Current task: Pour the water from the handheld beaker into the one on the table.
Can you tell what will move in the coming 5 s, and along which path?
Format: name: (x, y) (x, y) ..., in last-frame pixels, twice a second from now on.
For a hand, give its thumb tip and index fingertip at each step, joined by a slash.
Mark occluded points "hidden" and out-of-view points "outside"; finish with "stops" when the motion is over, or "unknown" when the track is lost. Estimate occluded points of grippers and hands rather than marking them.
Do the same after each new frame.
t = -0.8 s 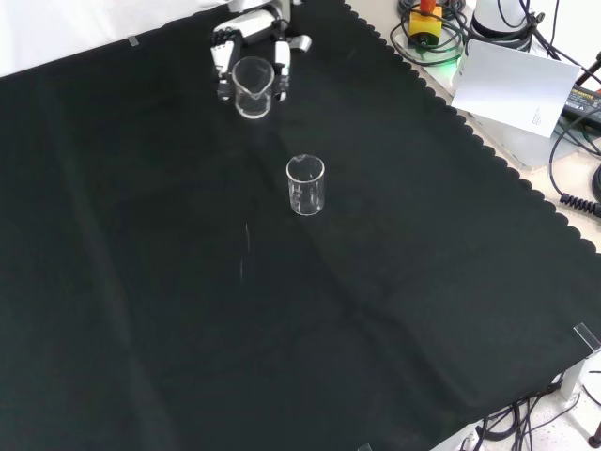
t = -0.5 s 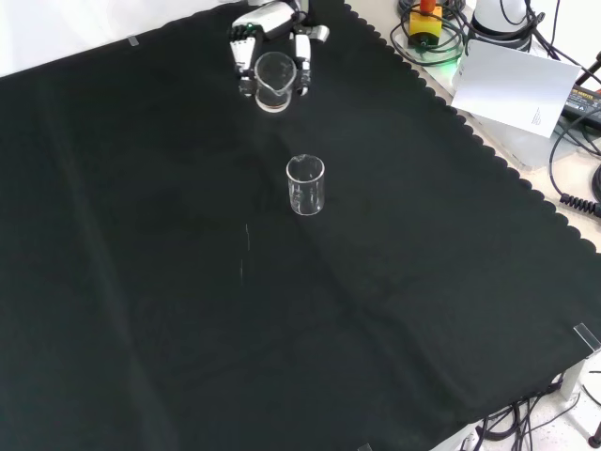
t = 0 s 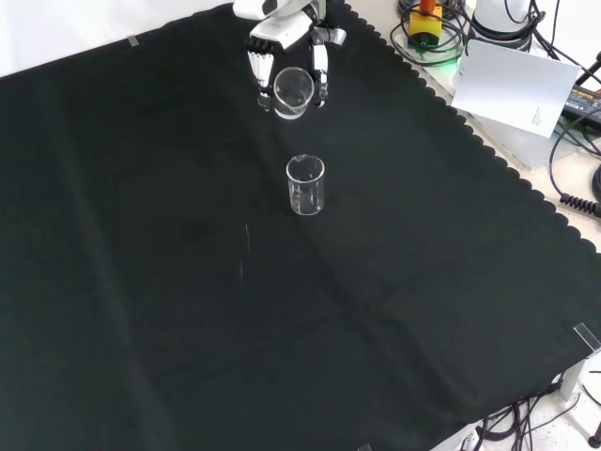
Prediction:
clear glass beaker: (293, 93) (305, 113) (310, 131) (289, 123) (292, 125) (295, 127) (298, 130) (300, 130) stops
white five-fingered robot hand: (320, 101)/(265, 101) (331, 120)/(277, 121) (336, 136)/(283, 141) (316, 129)/(262, 131) (318, 129)/(264, 134) (321, 130)/(267, 138) (323, 131)/(269, 142) (325, 130)/(272, 143) stops

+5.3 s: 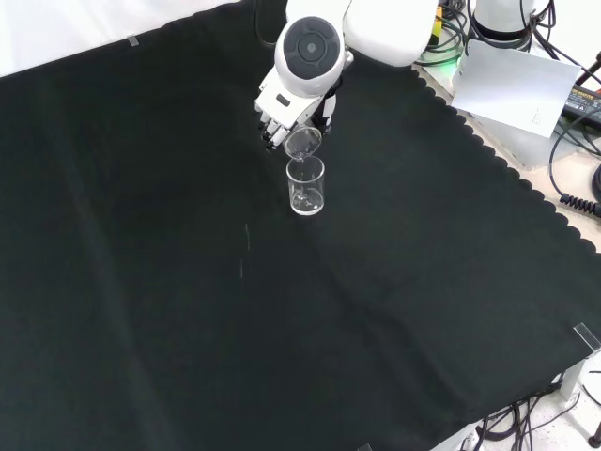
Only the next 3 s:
clear glass beaker: (302, 133) (304, 134) (304, 136) (302, 134) (300, 132) (296, 128) (293, 122)
white five-fingered robot hand: (326, 133)/(273, 148) (327, 135)/(276, 151) (327, 137)/(277, 154) (325, 135)/(274, 151) (324, 132)/(271, 147) (321, 129)/(268, 141) (319, 126)/(265, 132)

